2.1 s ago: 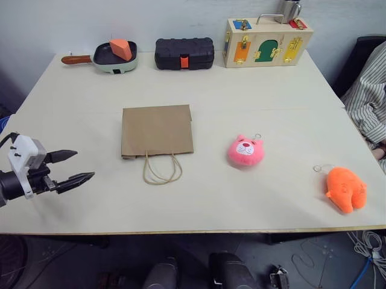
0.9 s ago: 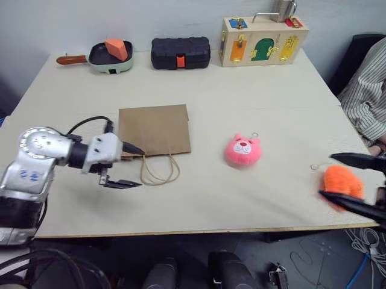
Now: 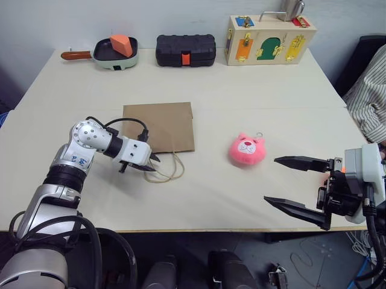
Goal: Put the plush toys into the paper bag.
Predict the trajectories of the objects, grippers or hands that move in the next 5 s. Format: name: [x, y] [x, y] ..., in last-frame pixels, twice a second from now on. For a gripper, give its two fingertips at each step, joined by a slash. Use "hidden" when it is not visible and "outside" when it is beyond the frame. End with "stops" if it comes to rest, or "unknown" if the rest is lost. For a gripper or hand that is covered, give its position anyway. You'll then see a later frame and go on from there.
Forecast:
brown paper bag: [159, 129] [165, 130] [168, 132] [166, 137] [164, 136] [164, 129] [166, 129] [168, 132] [170, 135] [168, 135] [164, 132]
pink bear plush toy: [247, 150] [246, 150] [244, 148] [240, 146] [237, 146] [237, 146] [239, 146] [241, 147] [243, 148] [240, 150] [229, 141]
orange plush toy: [347, 188] [347, 187] [343, 185] [338, 181] [335, 179] [334, 179] [336, 180] [339, 181] [341, 182] [338, 180] [341, 182]
left gripper: [160, 161]/[156, 170] [171, 145]/[170, 148] [182, 127]/[183, 130] [192, 123]/[192, 125] [185, 99]/[185, 101] [183, 70]/[183, 73] [185, 73]/[186, 76] [186, 93]/[186, 95] [186, 109]/[186, 111] stops
right gripper: [274, 160]/[264, 197] [259, 152]/[249, 179] [230, 147]/[221, 163] [183, 144]/[178, 154] [176, 149]/[173, 156] [184, 153]/[182, 158] [198, 147]/[195, 152] [218, 134]/[211, 141] [234, 128]/[226, 136] [241, 149]/[235, 151] [228, 140]/[226, 142]

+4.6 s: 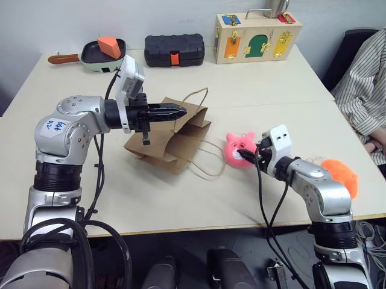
brown paper bag: [168, 135] [163, 131] [161, 131] [161, 138] [157, 141] [156, 142] [165, 141] [167, 142] [167, 141] [167, 140] [158, 143]
pink bear plush toy: [241, 151] [226, 138] [219, 131] [203, 137] [173, 147] [170, 151] [176, 150] [176, 151] [176, 150] [176, 148] [172, 150]
orange plush toy: [338, 180] [341, 182] [341, 182] [337, 179] [334, 178] [335, 178] [341, 183] [341, 183] [305, 166] [249, 141] [199, 142]
left gripper: [187, 110]/[187, 113] [188, 111]/[188, 114] [189, 112]/[189, 114] [192, 111]/[192, 114] [192, 112]/[192, 115] [190, 114]/[190, 116] [190, 117]/[190, 119] [190, 119]/[190, 121] [189, 116]/[189, 118] [185, 110]/[185, 112] [186, 111]/[186, 113]
right gripper: [239, 150]/[237, 152] [226, 138]/[224, 139] [219, 131]/[218, 132] [202, 135]/[201, 137] [170, 140]/[167, 146] [177, 139]/[167, 154] [274, 145]/[271, 160] [327, 168]/[327, 174] [300, 164]/[298, 167] [253, 140]/[252, 143] [202, 140]/[201, 142]

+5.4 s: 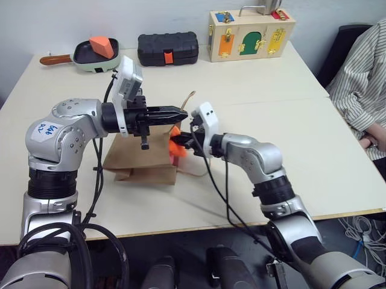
brown paper bag: [145, 149] [140, 139] [145, 144] [147, 146] [149, 146] [149, 146] [154, 146] [196, 119] [201, 122] [203, 123] [195, 124]
pink bear plush toy: [164, 153] [159, 148] [162, 144] [164, 144] [165, 144] [165, 144] [170, 145] [203, 120] [213, 123] [212, 122] [205, 123]
orange plush toy: [172, 141] [160, 133] [160, 129] [164, 132] [167, 132] [168, 133] [173, 132] [198, 102] [206, 105] [200, 107] [191, 110]
left gripper: [188, 113]/[188, 116] [189, 114]/[189, 116] [187, 121]/[187, 123] [180, 113]/[180, 116] [179, 112]/[179, 114] [179, 110]/[179, 113] [179, 109]/[179, 111] [179, 79]/[179, 81] [174, 87]/[174, 90] [174, 93]/[174, 96] [164, 93]/[170, 101]
right gripper: [171, 137]/[170, 139] [160, 131]/[160, 133] [163, 124]/[160, 129] [185, 122]/[169, 134] [199, 130]/[190, 139] [204, 144]/[203, 149] [212, 143]/[212, 145] [252, 72]/[252, 75] [247, 59]/[247, 61] [239, 91]/[239, 94] [256, 85]/[253, 91]

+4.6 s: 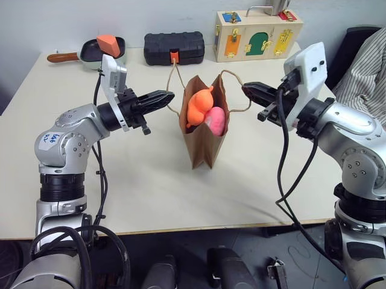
brown paper bag: [204, 123] [193, 125] [181, 127] [188, 128] [189, 128] [186, 128] [187, 126] [189, 123] [191, 119] [199, 123] [213, 148]
pink bear plush toy: [213, 122] [203, 124] [193, 125] [197, 129] [198, 129] [197, 128] [196, 127] [195, 123] [194, 119] [201, 122] [217, 149]
orange plush toy: [200, 107] [188, 111] [177, 115] [180, 117] [179, 118] [178, 118] [181, 114] [184, 109] [188, 105] [201, 109] [224, 138]
left gripper: [174, 93]/[175, 96] [161, 93]/[169, 103] [148, 93]/[162, 110] [140, 93]/[156, 110] [134, 115]/[152, 137] [156, 135]/[179, 155] [172, 135]/[195, 155] [181, 132]/[198, 148] [186, 132]/[192, 138] [188, 137]/[190, 139] [189, 155]/[189, 158]
right gripper: [243, 85]/[242, 88] [259, 85]/[256, 92] [276, 86]/[270, 95] [265, 121]/[263, 124] [237, 138]/[237, 141] [212, 142]/[212, 145] [199, 146]/[199, 148] [194, 147]/[194, 150] [195, 145]/[195, 148] [211, 147]/[211, 150] [269, 174]/[269, 177]

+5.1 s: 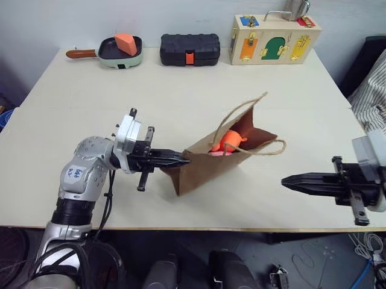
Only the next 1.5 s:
brown paper bag: [216, 154] [217, 144] [215, 134] [220, 134]
orange plush toy: [228, 144] [224, 135] hidden [227, 129]
left gripper: [189, 159]/[189, 162] [183, 144]/[183, 146] [177, 128]/[177, 131] [182, 127]/[182, 129]
right gripper: [282, 180]/[282, 183] [285, 171]/[285, 174] [289, 152]/[289, 155] [285, 142]/[285, 145]

